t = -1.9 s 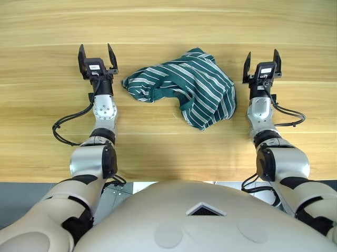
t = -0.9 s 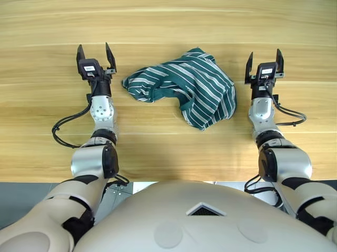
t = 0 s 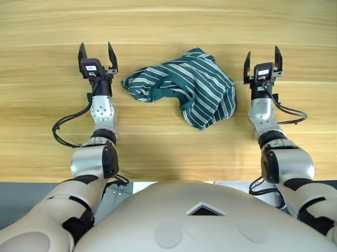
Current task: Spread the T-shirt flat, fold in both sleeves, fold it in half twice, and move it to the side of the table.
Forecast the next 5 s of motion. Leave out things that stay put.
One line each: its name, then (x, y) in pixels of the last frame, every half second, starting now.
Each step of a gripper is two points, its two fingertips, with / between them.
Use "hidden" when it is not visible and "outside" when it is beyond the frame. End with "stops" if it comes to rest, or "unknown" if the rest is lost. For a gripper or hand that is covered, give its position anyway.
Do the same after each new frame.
green striped T-shirt: (189, 87) (189, 87) (189, 87) (189, 87) (189, 87) (192, 84) (196, 82) (201, 82) (205, 81) (202, 82) (202, 81)
left gripper: (83, 43)/(109, 42) (88, 39)/(115, 40) (92, 39)/(118, 41) (93, 40)/(119, 42) (85, 39)/(112, 41) (112, 64)/(133, 81) (135, 83)/(150, 106) (148, 93)/(160, 115) (161, 96)/(170, 119) (150, 96)/(161, 115) (145, 82)/(157, 106)
right gripper: (250, 51)/(276, 46) (232, 99)/(246, 82) (217, 122)/(223, 101) (213, 121)/(217, 110) (221, 116)/(222, 112) (240, 96)/(243, 92) (253, 80)/(255, 76) (258, 69)/(260, 66) (261, 62)/(264, 59) (258, 72)/(260, 69) (255, 74)/(258, 70)

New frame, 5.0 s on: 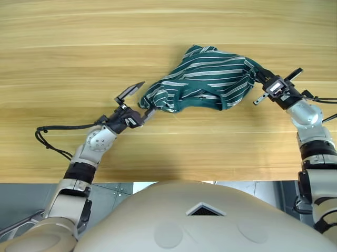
green striped T-shirt: (202, 81) (202, 80) (203, 79) (200, 45) (176, 37) hidden (178, 57) (179, 61) (181, 67) (185, 71) (190, 94)
left gripper: (145, 82)/(157, 106) (159, 88)/(157, 104) (150, 93)/(152, 97) (94, 26)/(98, 33) (33, 0)/(38, 4) outside (129, 89)/(131, 92) (107, 88)/(116, 95) (94, 77)/(110, 87) (105, 49)/(123, 61) (123, 57)/(137, 69)
right gripper: (255, 74)/(258, 70) (253, 70)/(256, 67) (251, 67)/(254, 64) (309, 11)/(315, 7) (328, 3)/(334, 0) outside (229, 98)/(230, 94) (238, 90)/(245, 82) (234, 88)/(242, 77) (205, 96)/(209, 89) (202, 102)/(205, 91)

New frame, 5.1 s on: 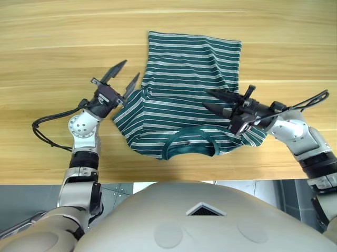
green striped T-shirt: (191, 100) (192, 99) (188, 97) (173, 88) (167, 84) (167, 84) (171, 83) (190, 76) (189, 81) (182, 88) (180, 89)
left gripper: (127, 60)/(140, 72) (156, 61)/(164, 77) (183, 37)/(183, 53) (161, 47)/(159, 60) (151, 35)/(153, 50) (148, 4)/(157, 21) (151, 21)/(161, 36) (153, 46)/(159, 61) (150, 75)/(155, 87) (113, 54)/(126, 66) (107, 115)/(116, 126)
right gripper: (202, 103)/(206, 91) (210, 35)/(213, 23) (220, 22)/(226, 9) outside (226, 2)/(241, 0) (190, 17)/(195, 8) (201, 48)/(207, 38) (227, 42)/(234, 35) (239, 26)/(250, 15) (226, 33)/(237, 22) (233, 18)/(245, 6)

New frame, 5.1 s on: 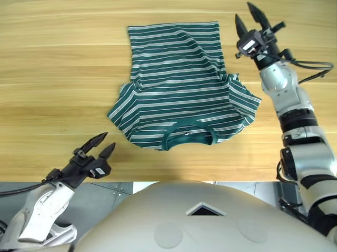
left gripper: (108, 132)/(115, 142) (112, 119)/(118, 128) (105, 108)/(111, 118) (110, 103)/(113, 112) (111, 106)/(112, 109) (106, 106)/(109, 112) (104, 107)/(109, 116) (110, 107)/(113, 116) (114, 109)/(116, 113) (113, 108)/(115, 111) (127, 102)/(129, 105)
right gripper: (236, 14)/(247, 2) (242, 16)/(253, 4) (246, 16)/(257, 5) (248, 18)/(260, 7) (250, 19)/(261, 8) (251, 21)/(263, 11) (254, 21)/(267, 11) (258, 22)/(270, 12) (259, 25)/(271, 15) (259, 28)/(271, 19) (256, 32)/(268, 23)

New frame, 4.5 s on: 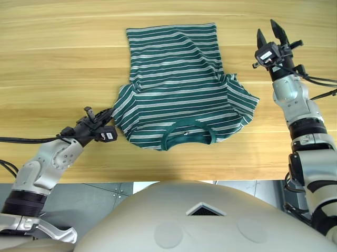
left gripper: (113, 108)/(115, 111) (127, 102)/(129, 105) (142, 95)/(143, 98) (151, 94)/(155, 101) (146, 97)/(153, 110) (137, 96)/(146, 109) (135, 91)/(145, 104) (136, 88)/(146, 101) (139, 89)/(149, 102) (144, 91)/(153, 104) (149, 93)/(158, 106)
right gripper: (259, 28)/(271, 19) (256, 32)/(268, 23) (254, 36)/(265, 27) (254, 35)/(266, 26) (255, 61)/(264, 51) (254, 109)/(258, 100) (252, 108)/(255, 98) (249, 102)/(251, 94) (245, 99)/(246, 96) (232, 100)/(231, 95) (219, 102)/(217, 94)

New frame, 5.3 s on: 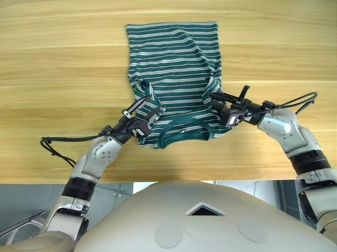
green striped T-shirt: (177, 85) (177, 85) (177, 85) (177, 86) (178, 87) (179, 92) (181, 97) (181, 97) (180, 96) (180, 95) (179, 93)
left gripper: (152, 94)/(160, 107) (151, 93)/(160, 106) (147, 87)/(157, 99) (146, 87)/(154, 99) (144, 85)/(152, 98) (135, 82)/(144, 95) (99, 79)/(112, 94) (124, 114)/(128, 128) (138, 134)/(137, 146) (137, 131)/(136, 139) (135, 127)/(135, 132)
right gripper: (211, 102)/(208, 94) (219, 108)/(224, 92) (217, 121)/(221, 107) (212, 141)/(214, 129) (209, 131)/(211, 117) (208, 133)/(213, 117) (230, 87)/(245, 67) (232, 114)/(238, 99) (232, 133)/(233, 120) (230, 138)/(231, 125) (228, 143)/(228, 131)

